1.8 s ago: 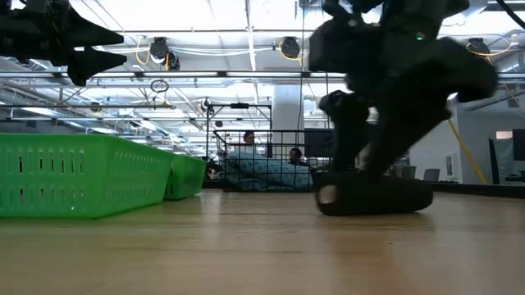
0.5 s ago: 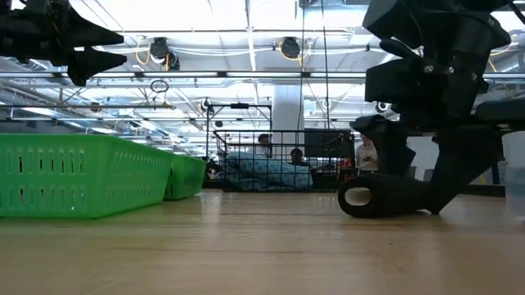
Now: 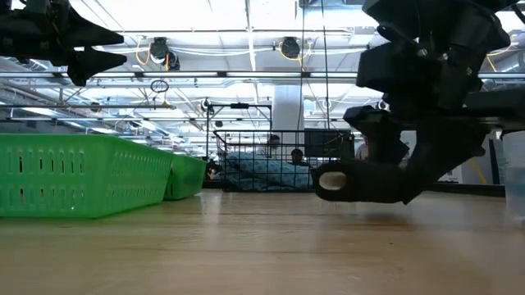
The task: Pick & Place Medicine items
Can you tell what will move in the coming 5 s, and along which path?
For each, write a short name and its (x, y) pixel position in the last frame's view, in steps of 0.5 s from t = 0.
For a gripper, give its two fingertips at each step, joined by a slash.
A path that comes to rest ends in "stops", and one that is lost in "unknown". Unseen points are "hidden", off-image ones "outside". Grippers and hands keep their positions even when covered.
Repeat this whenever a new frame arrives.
black rolled bandage: (361, 181) (290, 112) (259, 80) (253, 74) (256, 80) (261, 86) (263, 89) (260, 80) (255, 66) (250, 53) (245, 43)
robot's left gripper: (129, 58)/(124, 38) (129, 58)/(124, 38) (128, 41)/(122, 13) (138, 51)/(133, 21) (195, 49)/(200, 19) (265, 56)/(276, 21) (274, 83)/(287, 49) (267, 51)/(275, 14) (247, 64)/(256, 31) (251, 67)/(259, 31) (255, 66)/(262, 33)
robot's right gripper: (394, 188)/(373, 183) (316, 131)/(312, 129) (269, 90)/(270, 96) (267, 91)/(269, 96) (278, 111)/(279, 113) (283, 104)/(282, 98) (286, 93)/(285, 82) (281, 86)/(281, 77) (277, 75)/(277, 67) (274, 66)/(275, 57) (272, 55)/(272, 46)

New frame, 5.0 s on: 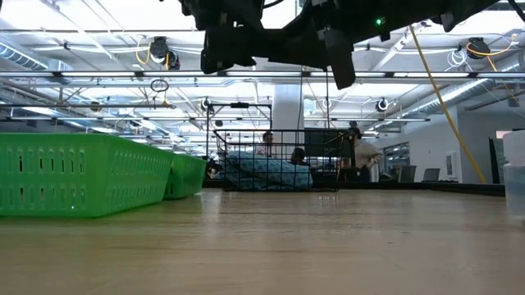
black rolled bandage: (245, 43) (234, 36) (170, 55) (157, 120) (154, 146) hidden hidden hidden hidden hidden hidden
robot's left gripper: (255, 66)/(262, 33) (252, 53)/(254, 45) (180, 58)/(185, 55) (169, 137)/(176, 133) (162, 158)/(172, 152) (153, 161)/(181, 147) (161, 125)/(184, 107) (118, 146)/(138, 125) (125, 143)/(147, 123) (135, 159)/(159, 139) (153, 127)/(168, 102)
robot's right gripper: (272, 55)/(272, 46) (272, 52)/(276, 51) (304, 31)/(307, 37) (326, 26)/(328, 33) stops

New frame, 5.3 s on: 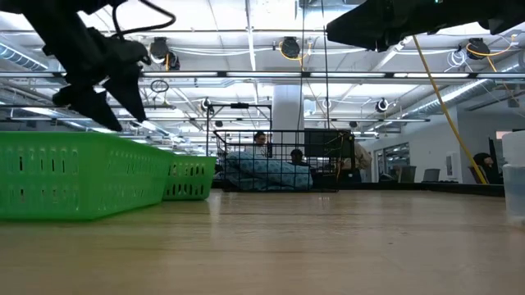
robot's left gripper: (125, 132)/(148, 120) (145, 139)/(172, 126) (226, 99)/(244, 69) (253, 143)/(275, 129) (227, 163)/(251, 153) (219, 162)/(242, 153) (224, 115)/(242, 97) (192, 6)/outside (182, 39)/(190, 17) stops
robot's right gripper: (326, 29)/(329, 36) (326, 29)/(329, 36) (326, 29)/(328, 37) (326, 27)/(328, 35) (326, 27)/(328, 35) (326, 28)/(328, 36) (332, 18)/(332, 25) (430, 26)/(417, 30) outside outside outside

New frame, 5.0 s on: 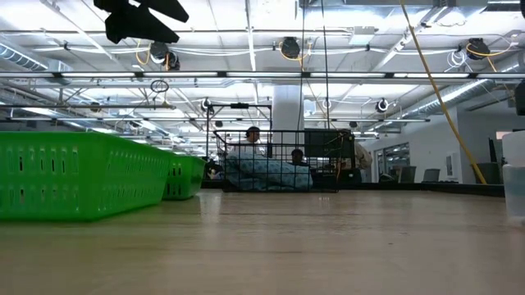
white gauze roll: hidden hidden (509, 175) (409, 109) (336, 73) (291, 87) (280, 83) (279, 82) (276, 78) (260, 53) (243, 29)
robot's left gripper: (182, 39)/(190, 17) (182, 39)/(190, 17) (182, 39)/(191, 15) (186, 52)/(199, 31) (234, 53)/(243, 28) (283, 56)/(288, 33) (291, 77)/(299, 60) (292, 79)/(300, 63) (293, 67)/(297, 58) (261, 35)/(263, 24) (246, 15)/outside
robot's right gripper: outside outside outside/(514, 192) (392, 115)/(387, 118) (324, 84)/(320, 88) (279, 104)/(277, 106) (271, 95)/(269, 98) (270, 94)/(269, 97) (272, 93)/(270, 97) (308, 86)/(305, 92) (267, 50)/(269, 62)

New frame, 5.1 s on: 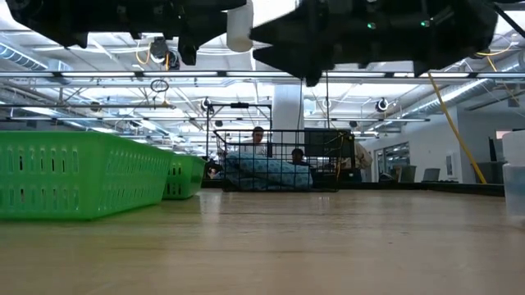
white gauze roll: (240, 24) (240, 34) (240, 43) (240, 52) (240, 53) (240, 53) (240, 48) (240, 48) (202, 19) (121, 71) (94, 132)
robot's left gripper: (246, 15)/outside (246, 17)/(245, 3) (239, 37)/(239, 6) (228, 28)/outside (247, 61)/(240, 42) (245, 54)/(240, 33) (245, 54)/(241, 30) (245, 55)/(242, 35) (213, 37)/(208, 25) (131, 68)/(126, 57) (99, 134)/(97, 129)
robot's right gripper: (255, 39)/(258, 56) (231, 32)/(236, 47) (233, 46)/(236, 55) (235, 64)/(238, 71) (235, 67)/(238, 74) (235, 68)/(238, 75) (235, 60)/(237, 68) (234, 59)/(237, 67) (237, 67)/(241, 76) (251, 60)/(253, 70) (251, 59)/(253, 69)

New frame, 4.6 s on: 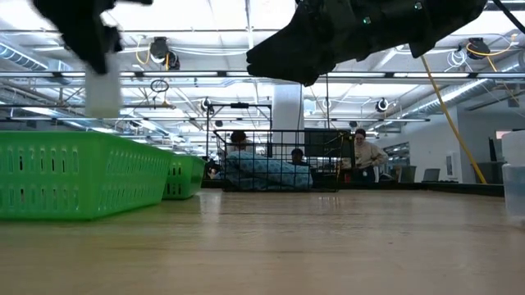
white gauze roll: (103, 85) (92, 144) hidden hidden hidden hidden hidden hidden hidden hidden hidden
robot's left gripper: (117, 85)/(111, 75) (100, 141)/(98, 137) (97, 161)/(97, 159) (97, 166)/(99, 161) (109, 143)/(113, 124) (182, 13)/outside (191, 2)/outside (198, 26)/outside (201, 34)/outside (201, 35)/outside (202, 37)/outside
robot's right gripper: (251, 59)/(253, 70) (251, 60)/(253, 70) (251, 60)/(253, 69) (251, 60)/(253, 69) (279, 33)/(277, 43) outside outside outside outside outside outside

